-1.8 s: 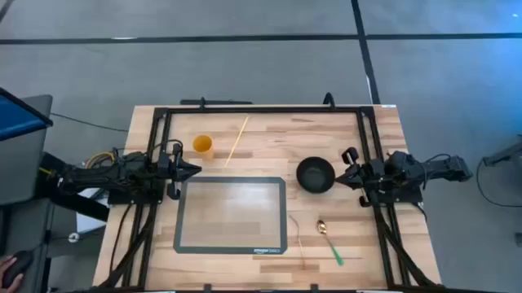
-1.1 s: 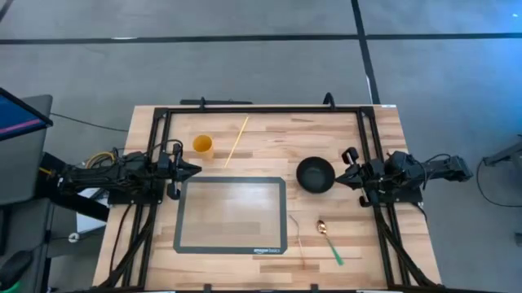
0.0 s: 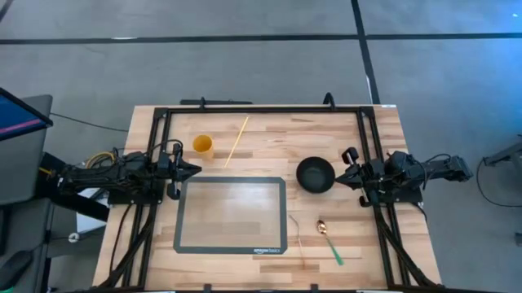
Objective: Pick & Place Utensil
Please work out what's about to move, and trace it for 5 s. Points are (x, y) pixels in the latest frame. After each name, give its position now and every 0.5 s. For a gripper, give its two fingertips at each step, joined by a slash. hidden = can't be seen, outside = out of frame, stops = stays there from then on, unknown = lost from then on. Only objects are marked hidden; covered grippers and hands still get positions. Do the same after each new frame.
robot's left gripper: (201, 169)/(201, 170) (201, 169)/(201, 170) (201, 169)/(201, 170) (201, 169)/(201, 170) (201, 169)/(201, 170) (201, 169)/(201, 170) (201, 169)/(201, 170) (201, 168)/(200, 169) (201, 168)/(201, 169) (200, 167)/(200, 168) (196, 153)/(197, 158)
robot's right gripper: (335, 180)/(335, 180) (335, 180)/(335, 180) (335, 180)/(335, 180) (335, 180)/(335, 180) (335, 180)/(335, 180) (335, 180)/(335, 180) (335, 180)/(335, 180) (335, 180)/(335, 180) (335, 180)/(335, 180) (335, 179)/(335, 179) (341, 168)/(341, 168)

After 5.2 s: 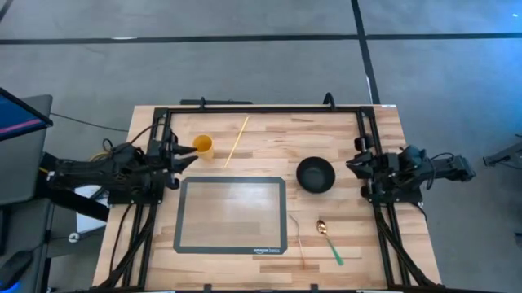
black bowl: (316, 175) (316, 175) (316, 175) (315, 175) (311, 174) (283, 185) (249, 200) (229, 212) (226, 217) stops
robot's left gripper: (199, 150)/(199, 157) (216, 150)/(216, 157) (222, 154)/(222, 160) (222, 154)/(222, 160) (222, 154)/(222, 161) (222, 154)/(222, 160) (216, 150)/(216, 157) (210, 147)/(210, 154) stops
robot's right gripper: (347, 165)/(347, 162) (319, 169)/(320, 158) (303, 187)/(305, 179) (302, 191)/(304, 184) (303, 193)/(304, 191) (278, 200)/(278, 199) (250, 224)/(250, 224) (231, 239)/(231, 239) (234, 238)/(234, 238) (235, 239)/(233, 235) (230, 238)/(228, 233)

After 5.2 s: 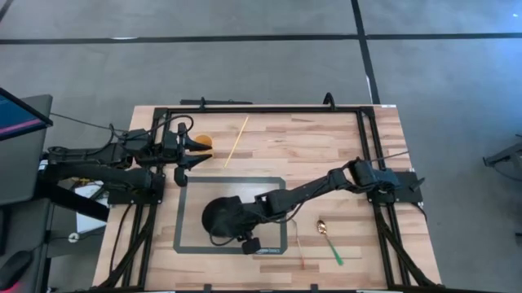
robot's left gripper: (212, 148)/(212, 155) (212, 148)/(212, 155) (212, 148)/(212, 155) (213, 148)/(213, 155) (220, 150)/(221, 157) (223, 161)/(223, 167) (223, 172)/(222, 179) stops
robot's right gripper: (229, 239)/(226, 231) (239, 225)/(235, 215) (280, 213)/(279, 205) (297, 237)/(300, 230) (296, 242)/(300, 236) (291, 240)/(295, 236) (293, 241)/(297, 236) (292, 231)/(296, 227) (291, 236)/(295, 233) stops

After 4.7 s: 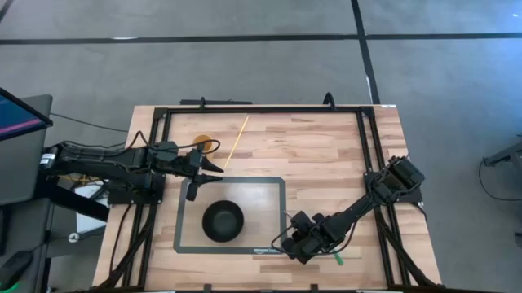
fork with red handle: (297, 235) (286, 234) (269, 232) (252, 229) (241, 225) (241, 220) (242, 219) (240, 221) (240, 221) (237, 221) (233, 221)
robot's left gripper: (224, 172)/(223, 178) (224, 170)/(224, 176) (209, 207)/(209, 209) (208, 212)/(208, 212) (210, 211)/(210, 211) (210, 211)/(210, 211) (211, 211)/(211, 211) stops
robot's right gripper: (292, 233)/(294, 231) (281, 232)/(281, 231) (253, 233)/(253, 233) (240, 232)/(240, 232) (238, 223)/(238, 223) (238, 220)/(239, 220) (241, 221)/(242, 221) (241, 225)/(241, 225) (238, 221)/(240, 222) stops

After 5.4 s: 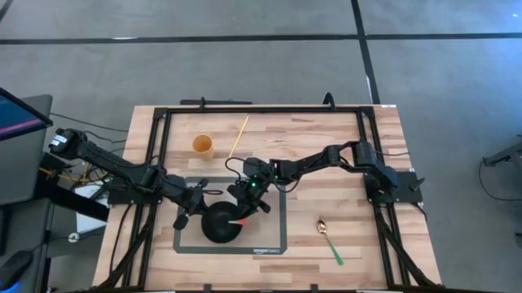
gold spoon with green handle: (329, 242) (329, 242) (329, 242) (329, 242) (329, 242) (329, 242) (329, 242) (330, 242) (306, 226) (269, 221) (241, 236)
robot's left gripper: (213, 216)/(212, 216) (213, 216)/(213, 216) (211, 213)/(211, 213) (212, 213)/(212, 213) (218, 212)/(217, 212) (224, 195)/(223, 198) (225, 184)/(224, 187) (226, 178)/(225, 181) (225, 180)/(224, 184) (213, 214)/(213, 214) (213, 214)/(213, 214)
robot's right gripper: (235, 221)/(237, 222) (237, 221)/(239, 221) (232, 212)/(234, 213) (234, 202)/(234, 201) (293, 185)/(295, 182) (328, 227)/(330, 225) (329, 244)/(332, 242) (328, 243)/(330, 241) (303, 231)/(304, 231) (266, 219)/(266, 219) (237, 238)/(237, 238)

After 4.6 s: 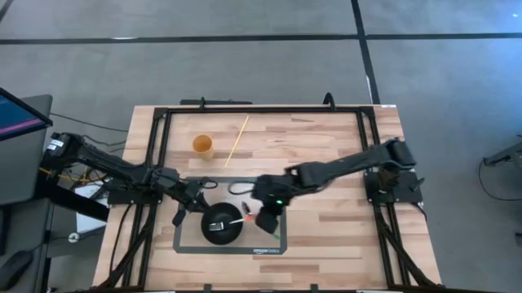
black bowl: (222, 223) (222, 223) (222, 220) (221, 216) (224, 217) (230, 217) (233, 213) stops
fork with red handle: (233, 222) (233, 222) (222, 212) (211, 202) (203, 198) stops
gold spoon with green handle: (260, 221) (236, 240) (230, 238) (224, 235) (227, 235) (235, 233) (241, 222) (241, 218) stops
robot's left gripper: (213, 214)/(213, 214) (212, 214)/(212, 214) (211, 211)/(211, 211) (211, 211)/(211, 211) (212, 211)/(212, 211) (213, 210)/(213, 210) (213, 210)/(213, 210) (213, 210)/(213, 210) (214, 209)/(214, 209) (220, 196)/(219, 200) (203, 191)/(205, 194)
robot's right gripper: (259, 223)/(259, 223) (235, 241)/(235, 241) (227, 231)/(227, 231) (221, 234)/(222, 234) (224, 237)/(225, 237) (237, 233)/(238, 233) (242, 218)/(242, 218) (240, 211)/(242, 211) (232, 201)/(233, 200) (248, 156)/(248, 156) (258, 153)/(258, 153)

